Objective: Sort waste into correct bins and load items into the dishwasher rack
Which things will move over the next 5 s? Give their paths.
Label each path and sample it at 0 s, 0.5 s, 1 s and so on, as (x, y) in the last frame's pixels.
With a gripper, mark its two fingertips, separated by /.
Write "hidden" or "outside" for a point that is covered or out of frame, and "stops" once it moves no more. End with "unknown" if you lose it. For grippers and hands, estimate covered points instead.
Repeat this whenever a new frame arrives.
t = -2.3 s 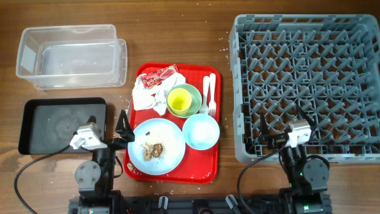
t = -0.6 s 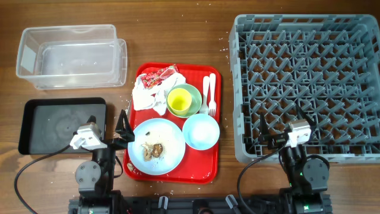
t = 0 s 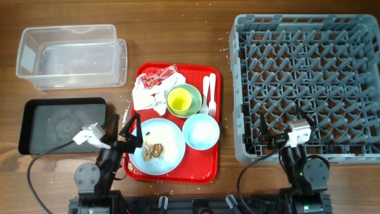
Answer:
robot's left gripper: (118, 114)/(137, 113) (128, 114)/(141, 115) (123, 102)/(145, 90) (127, 76)/(155, 66) (145, 72)/(168, 73) (151, 76)/(168, 80) (160, 78)/(162, 78) (160, 76)/(161, 76) (160, 70)/(160, 70) (154, 67)/(166, 68) (157, 72)/(166, 73)

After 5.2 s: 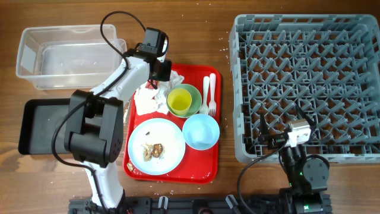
red candy wrapper: (156, 76) (155, 71) hidden hidden (71, 66) (71, 66) (70, 65) (70, 65) (70, 65) (70, 65) hidden
crumpled white napkin: (167, 89) (167, 89) (167, 89) (167, 89) (167, 89) (167, 89) (167, 89) (167, 89) (157, 74) (135, 50) (108, 32)
crumpled white napkin: (147, 97) (147, 97) (147, 97) (147, 97) (147, 97) (147, 97) (146, 97) (146, 97) (141, 91) stops
robot's left gripper: (157, 71)/(165, 73) (160, 70)/(160, 70) (117, 46)/(117, 46) (71, 50)/(72, 41) (101, 47)/(107, 33) (151, 65)/(167, 61) (157, 79)/(172, 77) (166, 78)/(166, 78) (146, 51)/(146, 51) (146, 42)/(146, 42) (75, 22)/(76, 21)

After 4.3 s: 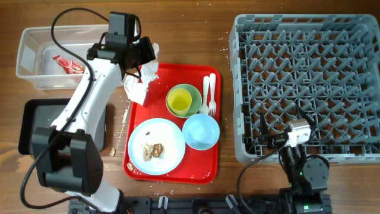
crumpled white napkin: (149, 65) (114, 27) (99, 40) (84, 54) (81, 56) stops
crumpled white napkin: (136, 89) (141, 90) (141, 90) (141, 90) (143, 93) (145, 96) hidden hidden (90, 64) stops
robot's left gripper: (147, 52)/(147, 52) (105, 16)/(105, 16) (67, 43)/(76, 23) (136, 66)/(148, 55) (139, 86)/(155, 81) (141, 94)/(156, 90) (149, 94)/(149, 94) (125, 37)/(125, 37) (73, 54)/(82, 38) (48, 61)/(63, 30) (51, 102)/(68, 70)

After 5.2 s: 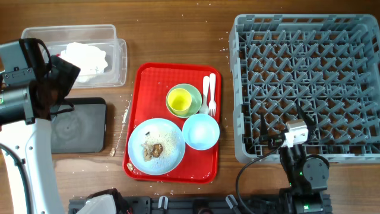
yellow cup: (179, 100) (179, 100) (179, 100) (179, 100) (179, 100) (179, 100) (179, 100) (179, 101) (180, 103) (181, 101) (201, 83)
robot's right gripper: (261, 115)/(295, 108) (234, 149)/(262, 121) (239, 143)/(267, 111) (223, 80)/(219, 51) (187, 90)/(180, 66) (199, 26)/(227, 32) (173, 102)/(202, 93) (151, 98)/(169, 92) (165, 102)/(174, 100) (170, 103)/(171, 103) (187, 77)/(187, 77)

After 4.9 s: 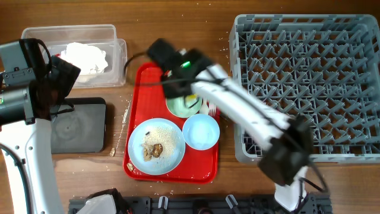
yellow cup: (189, 88) (276, 53) (278, 66) (280, 78) (283, 83) (286, 87) (287, 90) (288, 91) (290, 95) stops
robot's right gripper: (178, 87)/(179, 87) (273, 49)/(273, 49) (275, 66)/(275, 66) (288, 72)/(288, 72) (283, 71)/(284, 73) (304, 84)/(306, 87) (304, 78)/(305, 79) (282, 76)/(282, 77) (298, 86)/(298, 86) (248, 67)/(266, 70) (157, 106)/(177, 98)

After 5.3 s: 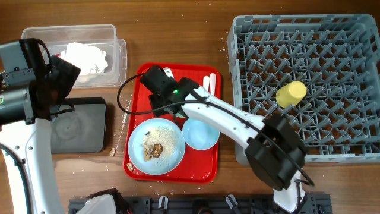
green bowl: (184, 100) (186, 92) (190, 71) (294, 24) (281, 43) (284, 46) (283, 51) (288, 61) (292, 65) stops
robot's right gripper: (157, 104)/(173, 99) (167, 103)/(171, 102) (172, 66)/(172, 66) (291, 18)/(291, 18) (288, 31)/(288, 31) (291, 36)/(291, 36) (287, 37)/(287, 37) (317, 45)/(322, 55) (305, 40)/(305, 40) (309, 63)/(309, 63) (287, 49)/(297, 52)

